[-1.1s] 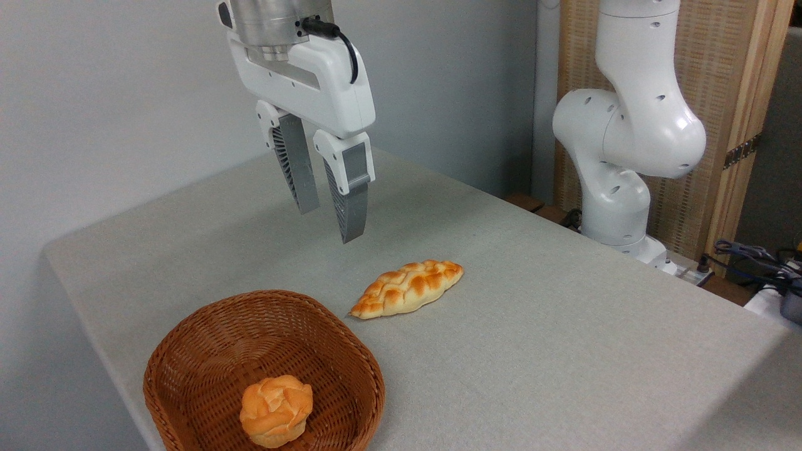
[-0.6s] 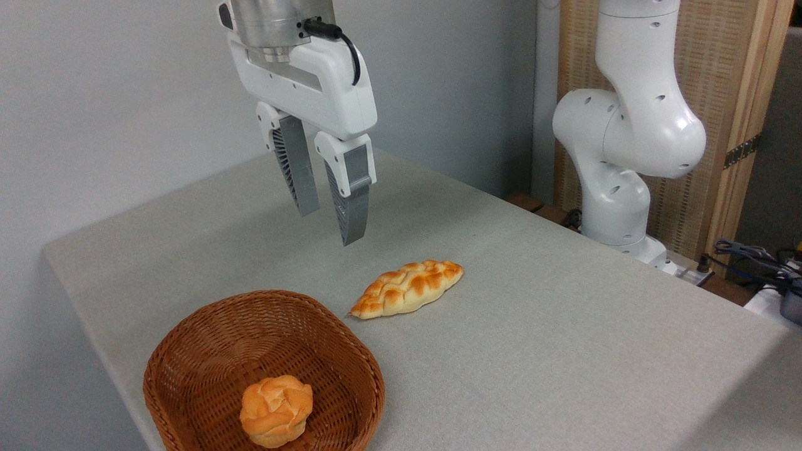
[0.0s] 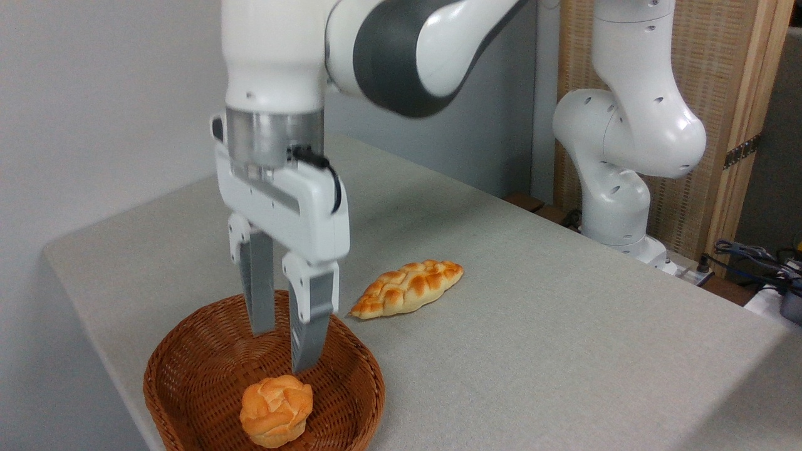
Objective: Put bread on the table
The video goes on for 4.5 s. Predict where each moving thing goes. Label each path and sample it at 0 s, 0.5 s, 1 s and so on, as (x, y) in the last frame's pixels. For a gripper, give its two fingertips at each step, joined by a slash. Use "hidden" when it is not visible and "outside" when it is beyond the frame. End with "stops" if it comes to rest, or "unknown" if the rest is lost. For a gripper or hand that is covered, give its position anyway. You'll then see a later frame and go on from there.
round orange bread roll: (276, 411) (276, 411) (276, 406) (277, 400) (284, 364) (360, 311) (413, 294) (424, 305) (434, 326) (437, 327)
robot gripper: (263, 332)/(303, 371) (269, 387)/(305, 427) (271, 387)/(299, 421) (274, 387)/(293, 416) (280, 352)/(298, 374) (353, 299)/(372, 317) (407, 284)/(425, 302) (418, 292)/(439, 314) (416, 284)/(449, 323) (370, 239)/(411, 281)

